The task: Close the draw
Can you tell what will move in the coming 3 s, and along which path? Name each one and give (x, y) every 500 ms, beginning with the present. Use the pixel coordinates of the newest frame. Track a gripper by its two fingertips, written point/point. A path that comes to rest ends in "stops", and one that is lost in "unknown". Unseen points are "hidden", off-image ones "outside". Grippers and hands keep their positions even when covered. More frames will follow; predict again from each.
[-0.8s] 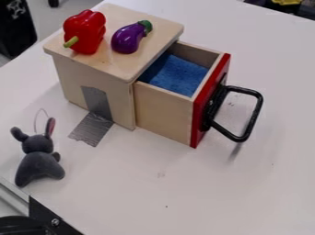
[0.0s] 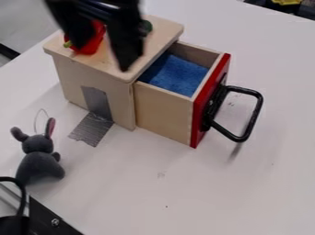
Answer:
wooden drawer with red front and black handle: (186, 94) (186, 94) (186, 94) (186, 94) (184, 93) (162, 87) (135, 79)
black robot gripper: (80, 47)/(124, 71) (150, 71)/(193, 93) (220, 94)/(262, 115) (244, 117)/(281, 136) (235, 139)/(255, 151) (209, 139)/(220, 146) (179, 124)/(189, 130)

